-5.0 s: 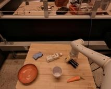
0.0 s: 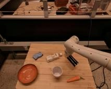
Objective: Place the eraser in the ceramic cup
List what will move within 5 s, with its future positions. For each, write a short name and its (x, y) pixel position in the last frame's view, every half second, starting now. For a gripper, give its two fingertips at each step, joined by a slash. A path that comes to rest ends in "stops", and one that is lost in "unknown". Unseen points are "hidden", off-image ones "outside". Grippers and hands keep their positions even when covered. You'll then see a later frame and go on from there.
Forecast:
black striped eraser: (72, 60) (70, 60) (69, 60) (68, 59) (67, 59) (66, 59) (65, 59) (63, 60) (62, 60) stops
robot's right gripper: (68, 55)/(67, 56) (67, 54)/(66, 54) (66, 53)/(66, 54) (65, 53)/(64, 54) (63, 54)/(63, 54) (61, 54)/(61, 55) (60, 55)/(59, 56) (58, 56)/(57, 57) (56, 57)/(56, 57) (56, 56)/(56, 57) (57, 56)/(56, 57)

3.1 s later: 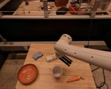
black striped eraser: (65, 59) (63, 60) (62, 60) (62, 60) (61, 60) (62, 59) (60, 60) (58, 60) (57, 61) (56, 63) (55, 66)
robot's right gripper: (59, 55)/(59, 56) (57, 56)/(57, 57) (56, 57)/(56, 57) (56, 56)/(56, 57) (57, 56)/(56, 57) (58, 56)/(57, 56) (56, 56)/(56, 57) (55, 56)/(55, 57) (53, 57)/(53, 58) (52, 60)/(52, 60) (51, 62)/(51, 62)

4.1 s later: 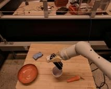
black striped eraser: (57, 62) (55, 64) (55, 66) (54, 67) (54, 67) (55, 67) (55, 67) (55, 67) (55, 68) stops
robot's right gripper: (53, 58)/(53, 58) (52, 60)/(52, 61) (51, 62)/(50, 63) (50, 63)/(50, 63) (51, 63)/(50, 63) (51, 63)/(51, 64) (51, 63)/(51, 64) (51, 63)/(51, 63) (51, 63)/(51, 64) (51, 63)/(50, 66) (53, 60)/(49, 70)

